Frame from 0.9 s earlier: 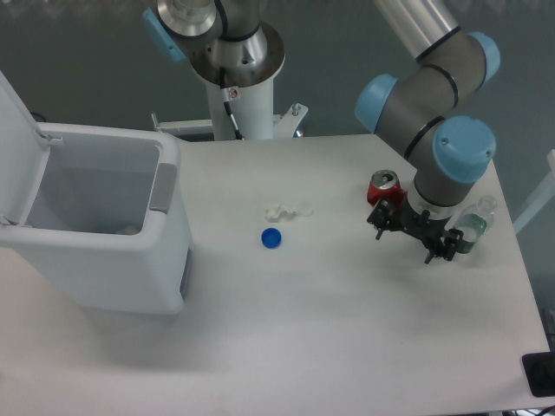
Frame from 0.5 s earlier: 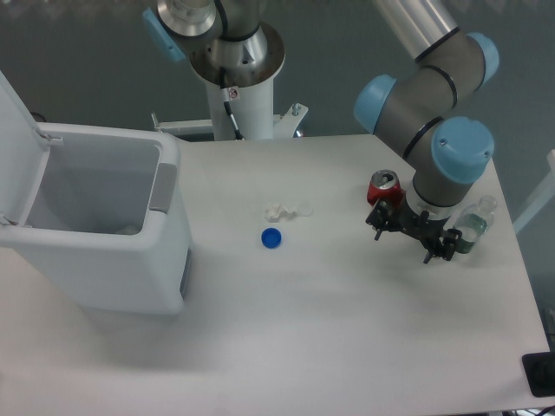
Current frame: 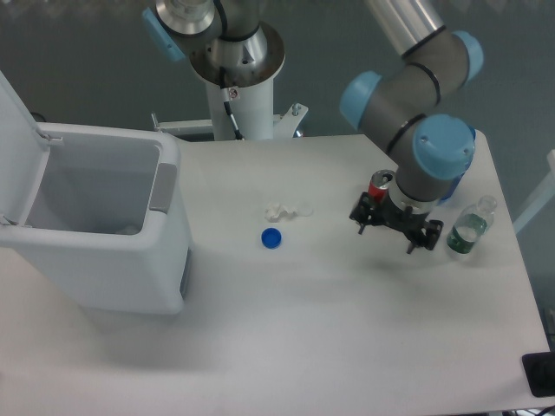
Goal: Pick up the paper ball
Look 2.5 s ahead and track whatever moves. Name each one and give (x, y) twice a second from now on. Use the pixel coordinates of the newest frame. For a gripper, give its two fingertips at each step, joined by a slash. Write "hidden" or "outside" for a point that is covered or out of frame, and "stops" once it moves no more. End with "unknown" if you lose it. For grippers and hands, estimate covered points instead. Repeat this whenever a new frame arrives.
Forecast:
gripper: (407, 250)/(362, 232) (365, 225)/(322, 209) (319, 213)/(280, 195) (310, 221)/(273, 202) (301, 223)/(265, 203) (283, 217)/(274, 212)

